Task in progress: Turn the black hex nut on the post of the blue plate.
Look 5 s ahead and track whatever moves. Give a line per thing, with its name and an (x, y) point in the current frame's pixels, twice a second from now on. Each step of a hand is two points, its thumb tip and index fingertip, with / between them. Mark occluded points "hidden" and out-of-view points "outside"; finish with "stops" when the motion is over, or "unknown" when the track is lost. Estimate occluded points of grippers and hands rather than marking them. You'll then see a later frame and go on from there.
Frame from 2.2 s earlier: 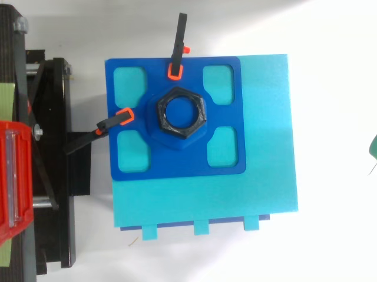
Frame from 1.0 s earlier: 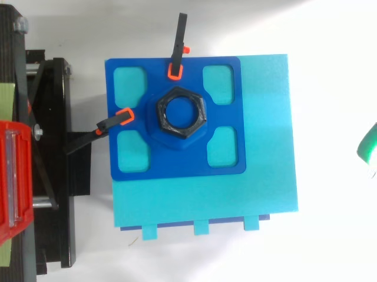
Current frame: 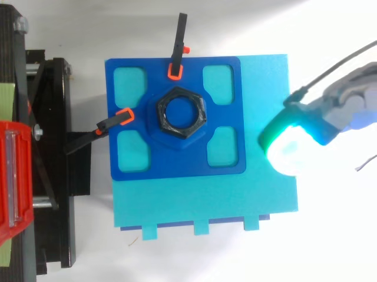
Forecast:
five-fingered robot hand: (374, 281)/(279, 163) (302, 260)/(204, 175) (292, 273)/(187, 184) (258, 258)/(162, 173) (216, 217)/(138, 141) (201, 221)/(129, 146) (191, 217)/(124, 145) (182, 209)/(119, 141) (177, 200)/(116, 137) (186, 187)/(118, 132) (187, 200)/(125, 132)

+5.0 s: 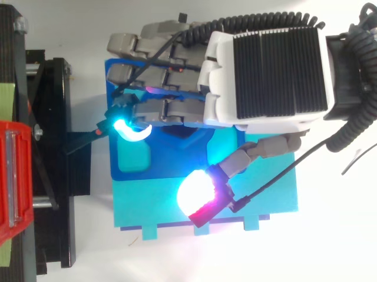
five-fingered robot hand: (187, 200)/(125, 132) (188, 199)/(130, 131) (188, 198)/(134, 130) (196, 182)/(138, 121) (204, 156)/(146, 99) (208, 148)/(147, 91) (204, 170)/(136, 107) (200, 192)/(124, 123) (197, 215)/(124, 147) (195, 221)/(126, 156) (192, 214)/(129, 151)

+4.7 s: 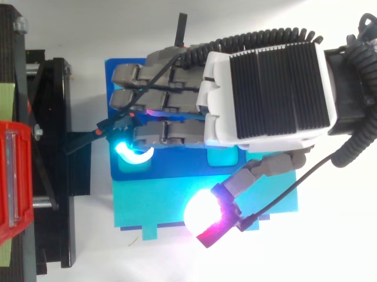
five-fingered robot hand: (194, 220)/(128, 155) (191, 210)/(130, 148) (191, 209)/(129, 147) (191, 192)/(129, 132) (198, 172)/(135, 114) (217, 139)/(154, 87) (220, 128)/(151, 73) (207, 148)/(133, 86) (183, 209)/(115, 142) (184, 220)/(122, 153) (187, 213)/(129, 149)

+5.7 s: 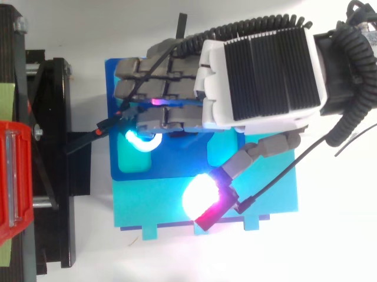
five-fingered robot hand: (192, 203)/(138, 143) (201, 173)/(144, 114) (210, 145)/(151, 88) (208, 147)/(148, 87) (188, 190)/(125, 121) (176, 221)/(119, 154) (178, 216)/(129, 153) (182, 206)/(138, 146) (186, 196)/(140, 139) (192, 180)/(141, 125) (199, 161)/(144, 107)

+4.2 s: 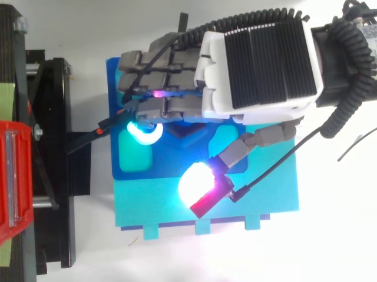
five-fingered robot hand: (188, 191)/(140, 135) (195, 172)/(142, 118) (203, 153)/(146, 100) (210, 138)/(153, 87) (199, 158)/(141, 99) (177, 211)/(125, 148) (175, 226)/(127, 164) (181, 217)/(133, 158) (184, 203)/(135, 146) (187, 186)/(138, 130) (200, 161)/(145, 110)

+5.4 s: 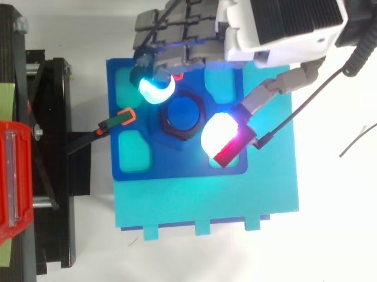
five-fingered robot hand: (211, 142)/(151, 93) (216, 130)/(157, 81) (190, 167)/(133, 109) (178, 215)/(127, 151) (183, 221)/(135, 159) (187, 206)/(139, 147) (191, 187)/(140, 131) (199, 164)/(143, 111) (210, 142)/(152, 92) (214, 137)/(156, 87) (188, 196)/(127, 134)

